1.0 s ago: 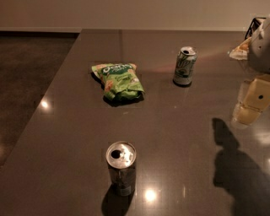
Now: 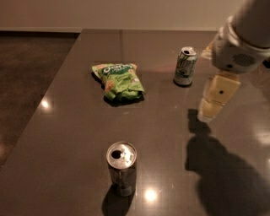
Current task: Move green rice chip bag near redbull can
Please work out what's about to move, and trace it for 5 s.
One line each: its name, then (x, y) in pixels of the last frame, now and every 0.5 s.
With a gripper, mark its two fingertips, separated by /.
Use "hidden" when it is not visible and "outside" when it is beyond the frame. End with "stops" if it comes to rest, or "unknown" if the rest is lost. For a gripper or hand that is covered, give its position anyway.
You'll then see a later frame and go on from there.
green rice chip bag: (119, 81) (119, 81) (119, 81) (119, 81) (119, 81) (119, 81) (119, 80) (124, 84) (130, 91) (137, 102) (140, 113)
robot gripper: (203, 120)/(202, 55) (174, 116)/(177, 58) (146, 111)/(152, 61) (123, 107)/(132, 64) (111, 104)/(123, 67) (112, 99)/(121, 72) (114, 97)/(119, 78) (124, 100)/(128, 78) (135, 108)/(134, 78) (150, 121)/(144, 88) (162, 132)/(150, 99)

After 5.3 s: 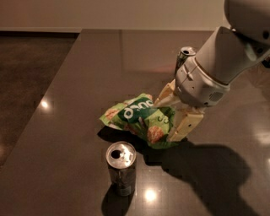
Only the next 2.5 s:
green rice chip bag: (141, 121) (140, 131) (141, 137) (142, 140) (143, 140) (144, 140)
robot gripper: (170, 140)/(154, 106) (171, 152)/(154, 117) (173, 160)/(155, 124) (176, 165)/(155, 124) (178, 169)/(153, 116) (180, 172)/(151, 111)

